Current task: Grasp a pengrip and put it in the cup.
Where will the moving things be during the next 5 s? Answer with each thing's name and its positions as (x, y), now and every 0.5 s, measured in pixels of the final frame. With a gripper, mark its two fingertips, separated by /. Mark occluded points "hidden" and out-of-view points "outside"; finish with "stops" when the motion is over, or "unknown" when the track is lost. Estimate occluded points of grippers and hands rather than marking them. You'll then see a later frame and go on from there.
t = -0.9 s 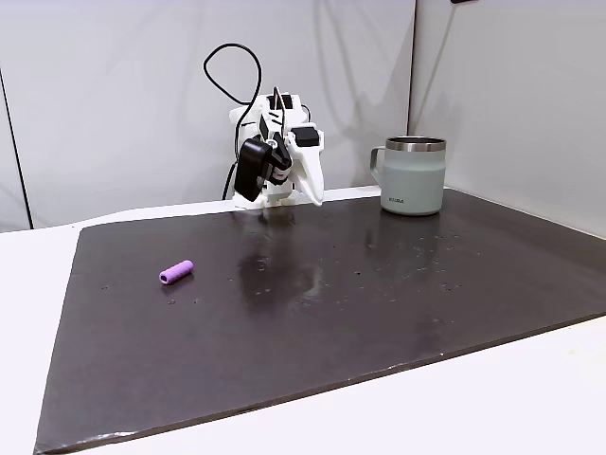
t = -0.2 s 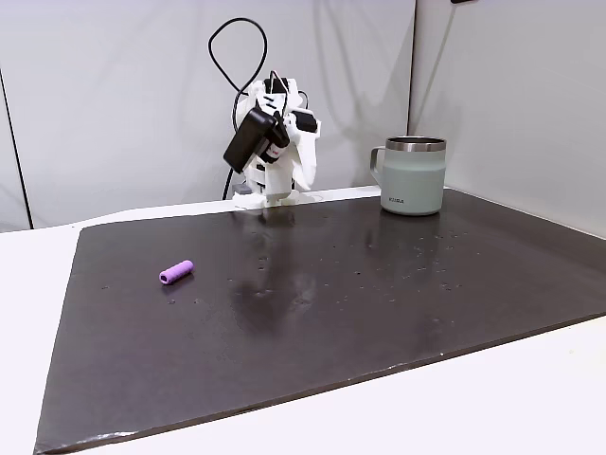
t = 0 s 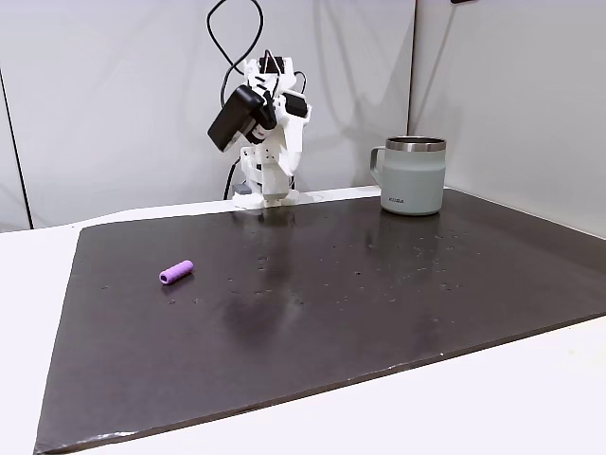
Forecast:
purple pen grip: (176, 272) (176, 272) (176, 272) (176, 272) (176, 272) (176, 272) (172, 272) (244, 217) (316, 161) (374, 117) hidden
white robot gripper: (287, 174)/(292, 175) (225, 200)/(230, 199) (187, 223)/(198, 224) (172, 233)/(196, 238) (156, 227)/(183, 232) (155, 255)/(181, 263) (158, 272)/(178, 280) (233, 217)/(250, 221) (308, 162)/(323, 163) (371, 118)/(385, 117) (388, 121)/(409, 119)

